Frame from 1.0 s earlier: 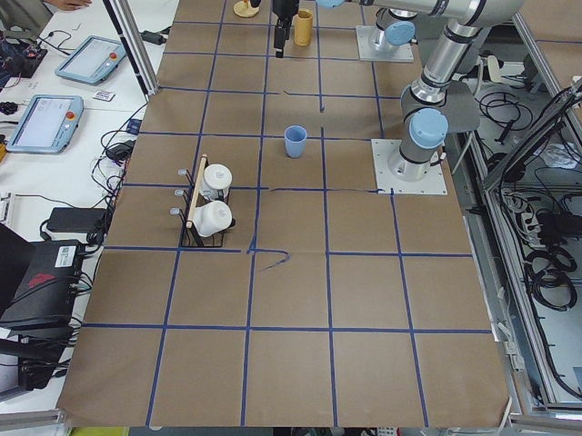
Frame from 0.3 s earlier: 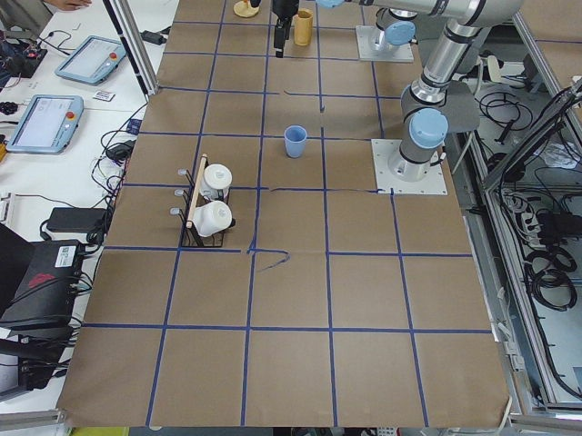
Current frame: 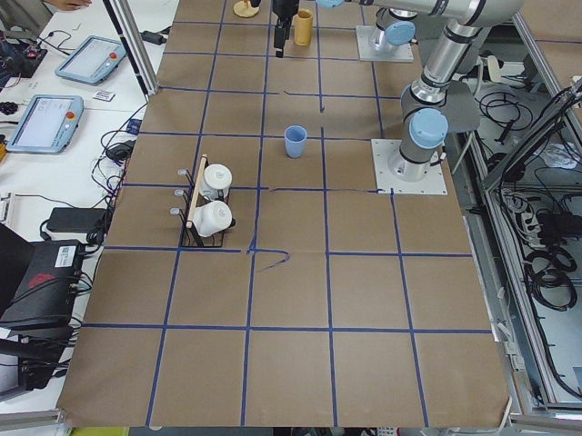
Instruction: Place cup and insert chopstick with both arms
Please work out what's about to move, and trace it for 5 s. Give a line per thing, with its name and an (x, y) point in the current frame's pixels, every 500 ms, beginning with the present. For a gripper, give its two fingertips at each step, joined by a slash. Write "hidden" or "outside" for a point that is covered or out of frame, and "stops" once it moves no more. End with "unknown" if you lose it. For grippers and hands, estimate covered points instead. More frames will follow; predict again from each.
light blue cup: (296, 142) (296, 142) (296, 142) (296, 142) (296, 142) (294, 141) (291, 139) (282, 129) (273, 113) (269, 100) (264, 88)
left gripper: (255, 6)/(255, 5) (254, 8)/(254, 6) (254, 9)/(254, 6) outside outside outside (290, 8)/(290, 5) (293, 11)/(293, 9) (296, 15)/(296, 13) outside outside
right gripper: (279, 58)/(279, 54) (279, 59)/(279, 54) (280, 68)/(280, 63) (284, 94)/(284, 89) (289, 120)/(289, 115) (290, 128)/(290, 124) (290, 132)/(290, 128) (282, 123)/(282, 119) (272, 107)/(272, 103) (268, 95)/(268, 91) (263, 83)/(263, 78)

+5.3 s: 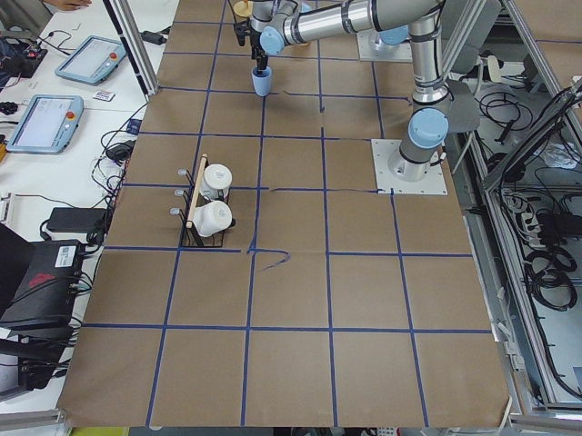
pink chopstick: hidden hidden hidden hidden (258, 13) (256, 35) (259, 49) (263, 62) (264, 65) stops
left gripper: outside outside outside outside outside (252, 16)/(252, 14) (256, 30)/(256, 28) (259, 44)/(259, 43) (255, 42)/(255, 40) (249, 34)/(249, 31) (252, 20)/(252, 17)
right gripper: (261, 75)/(261, 71) (267, 56)/(267, 51) (270, 55)/(270, 50) (273, 56)/(273, 51) stops

